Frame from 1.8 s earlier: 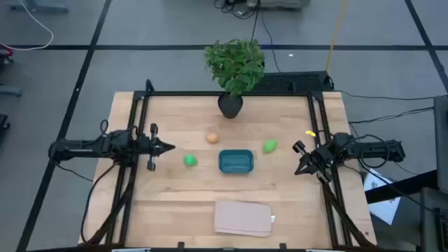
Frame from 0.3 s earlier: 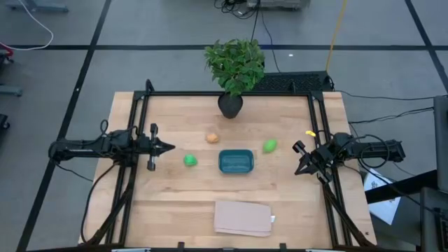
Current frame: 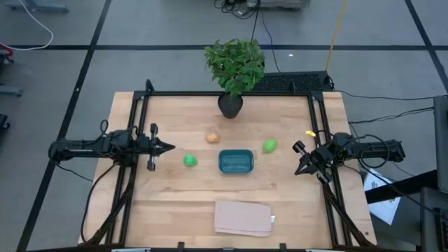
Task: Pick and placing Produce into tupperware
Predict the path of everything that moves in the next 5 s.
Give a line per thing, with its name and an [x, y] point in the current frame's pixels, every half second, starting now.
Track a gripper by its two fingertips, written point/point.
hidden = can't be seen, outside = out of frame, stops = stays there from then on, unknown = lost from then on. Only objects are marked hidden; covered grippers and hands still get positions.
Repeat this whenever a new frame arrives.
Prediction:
robot's left gripper: [175, 147]/[175, 148] [175, 147]/[175, 148] [175, 147]/[175, 148] [175, 147]/[175, 148] [175, 147]/[175, 147] [173, 144]/[173, 144] [173, 139]/[173, 139] [173, 133]/[173, 133] [174, 140]/[174, 140] [173, 137]/[173, 137] [177, 128]/[177, 128]
robot's right gripper: [296, 173]/[296, 173] [296, 173]/[296, 173] [296, 173]/[296, 173] [296, 173]/[296, 173] [296, 173]/[296, 173] [296, 173]/[296, 173] [292, 166]/[292, 166] [288, 159]/[288, 159] [285, 155]/[285, 155] stops

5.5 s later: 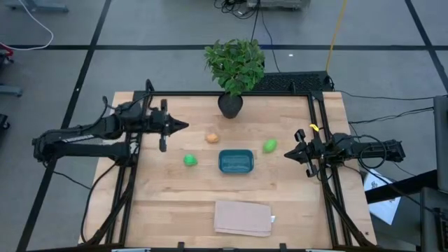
robot's left gripper: [189, 124]/[189, 125] [202, 119]/[202, 120] [200, 124]/[200, 124] [195, 135]/[195, 135] [188, 134]/[188, 134] [189, 141]/[189, 141] [189, 143]/[189, 143] [194, 142]/[191, 149] [198, 141]/[192, 155] [198, 147]/[190, 160] [197, 152]/[189, 165]

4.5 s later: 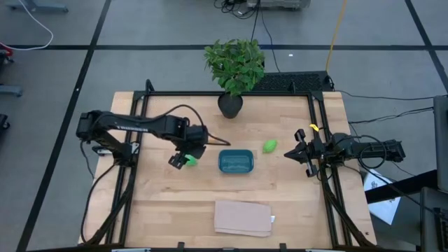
robot's left gripper: [198, 147]/[190, 160] [197, 152]/[189, 165] [196, 156]/[188, 168] [198, 156]/[190, 168] [197, 154]/[189, 166] [196, 156]/[189, 167] [195, 156]/[188, 168] [195, 157]/[189, 166] [195, 157]/[189, 166] [196, 152]/[190, 162] [197, 145]/[192, 155]

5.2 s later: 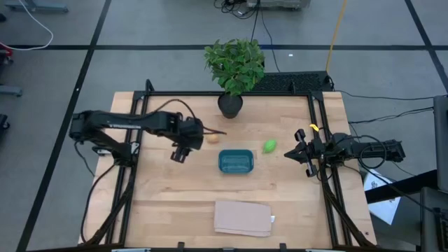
green toy vegetable: hidden [186, 134] [197, 135] [212, 137] [222, 143] [232, 149] [234, 155] hidden hidden hidden hidden
robot's left gripper: [196, 139]/[192, 149] [190, 130]/[187, 142] [201, 131]/[198, 142] [217, 130]/[215, 141] [231, 136]/[228, 147] [235, 144]/[233, 155] [236, 150]/[235, 161] [234, 156]/[230, 167] [238, 157]/[234, 168] stops

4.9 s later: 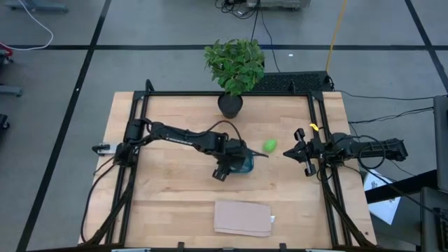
robot's left gripper: [237, 160]/[232, 170] [237, 157]/[232, 167] [237, 158]/[233, 168] [234, 157]/[230, 167] [234, 158]/[230, 168] [236, 158]/[230, 170] [237, 156]/[231, 168] [229, 152]/[228, 153] [227, 146]/[227, 146] [218, 148]/[218, 148] [212, 153]/[212, 153]

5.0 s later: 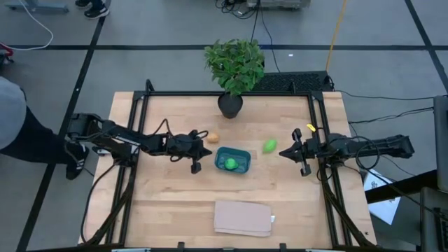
robot's left gripper: [212, 153]/[212, 153] [211, 155]/[211, 155] [214, 155]/[214, 155] [215, 156]/[215, 156] [215, 155]/[215, 155] [215, 157]/[215, 157] [215, 160]/[215, 160] stops
robot's right gripper: [280, 153]/[280, 153] [273, 153]/[273, 153] [267, 157]/[267, 157] [263, 159]/[263, 159] [255, 162]/[255, 162] [251, 163]/[251, 163] [250, 160]/[250, 160] stops

